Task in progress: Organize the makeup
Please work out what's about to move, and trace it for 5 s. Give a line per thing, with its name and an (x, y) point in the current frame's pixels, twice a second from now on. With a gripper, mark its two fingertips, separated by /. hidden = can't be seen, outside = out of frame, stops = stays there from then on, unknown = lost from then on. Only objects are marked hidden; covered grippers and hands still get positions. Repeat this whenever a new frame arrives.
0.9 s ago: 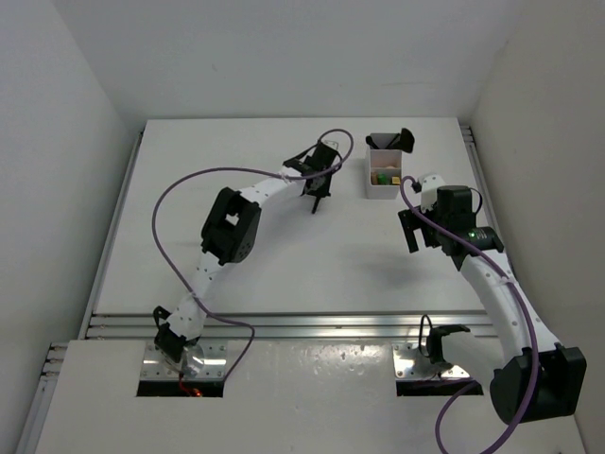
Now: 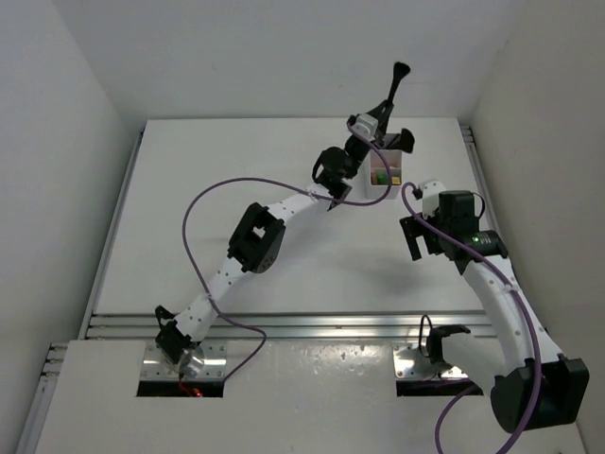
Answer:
black makeup brush: (392, 95) (391, 120) (389, 129) (385, 132) (386, 105) (391, 107) (394, 113) (389, 113) (389, 117) (379, 143) (376, 144)
robot's left gripper: (388, 102)/(390, 103) (389, 130)/(390, 130) (383, 142)/(385, 142) (382, 141)/(383, 142) (383, 110)/(385, 111) (390, 117)/(391, 118) (393, 125)/(394, 126) (381, 120)/(402, 139) (286, 115)/(310, 135) (248, 155)/(274, 171) (214, 151)/(245, 164)
robot's right gripper: (414, 245)/(448, 232) (421, 258)/(456, 243) (426, 265)/(463, 250) (425, 257)/(461, 242) (398, 167)/(430, 154) (396, 109)/(419, 108) (390, 102)/(397, 102) (391, 101)/(393, 101) (389, 99)/(391, 98) (376, 130)/(386, 126) (393, 110)/(429, 103)

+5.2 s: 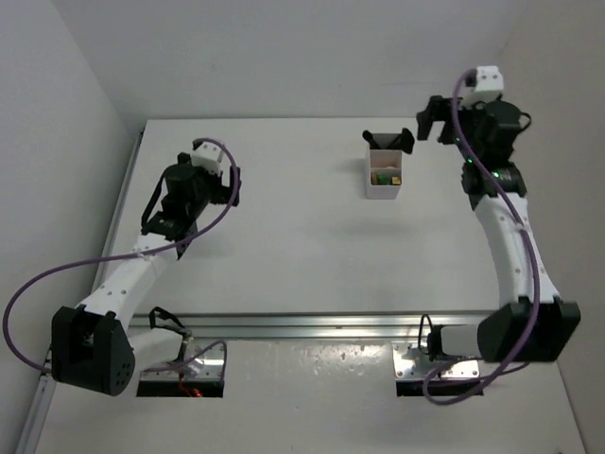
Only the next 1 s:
robot's left gripper: (207, 171)/(239, 181) (205, 236)/(234, 236) (204, 233)/(233, 232)
robot's right gripper: (420, 115)/(460, 113) (426, 265)/(459, 282) (430, 277)/(463, 299)

